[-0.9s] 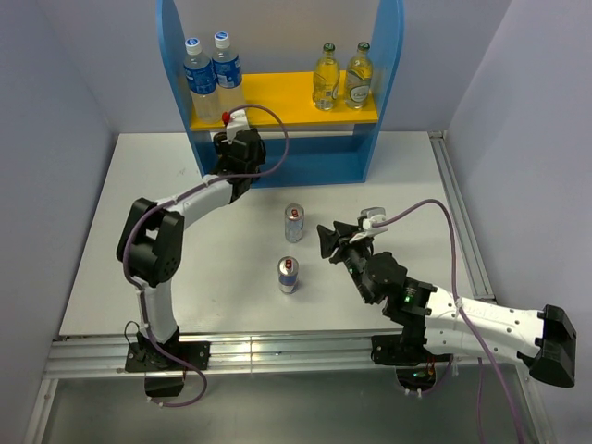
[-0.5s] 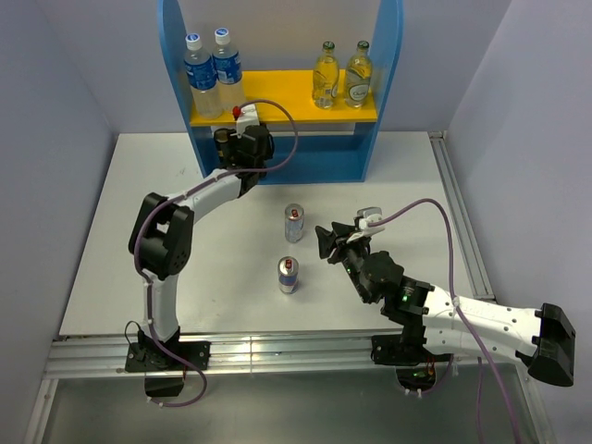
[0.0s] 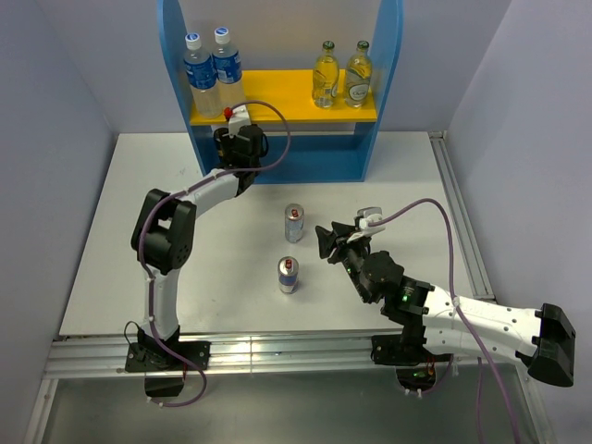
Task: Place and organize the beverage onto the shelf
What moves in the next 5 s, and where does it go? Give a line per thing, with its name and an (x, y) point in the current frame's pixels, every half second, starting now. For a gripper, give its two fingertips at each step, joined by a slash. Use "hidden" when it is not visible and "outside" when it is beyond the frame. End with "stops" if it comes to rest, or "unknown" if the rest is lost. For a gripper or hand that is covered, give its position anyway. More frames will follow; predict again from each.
robot's left gripper: (233, 146)/(251, 141) (229, 145)/(254, 138) (227, 152)/(255, 144) (225, 153)/(255, 145) (215, 171)/(248, 162) (219, 203)/(252, 196) (221, 213)/(254, 207) (225, 221)/(257, 216) (231, 232)/(262, 228) (235, 234)/(267, 232) (235, 236)/(268, 235)
robot's right gripper: (317, 225)/(332, 222) (317, 225)/(332, 222) (317, 225)/(332, 222) (303, 231)/(334, 222) (285, 225)/(316, 219) (283, 222)/(311, 219) (289, 206)/(307, 206) (321, 166)/(339, 169) (339, 139)/(355, 145) stops

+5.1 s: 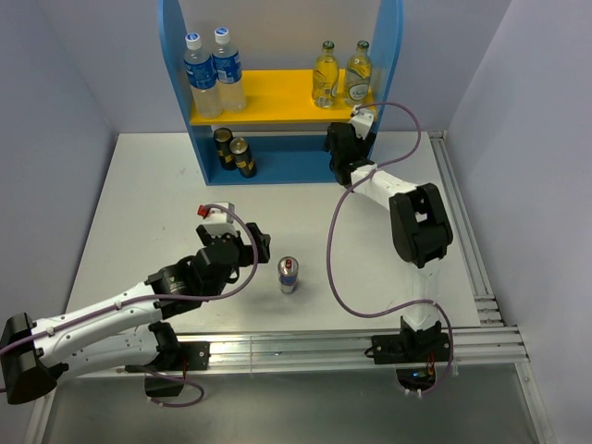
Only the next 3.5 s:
robot's right gripper: (336, 140)/(359, 149) (337, 172)/(357, 181) (333, 164)/(354, 171) (338, 160)/(357, 166) (338, 168)/(356, 174) (337, 163)/(355, 171) (333, 169)/(350, 177) (319, 187)/(341, 192)

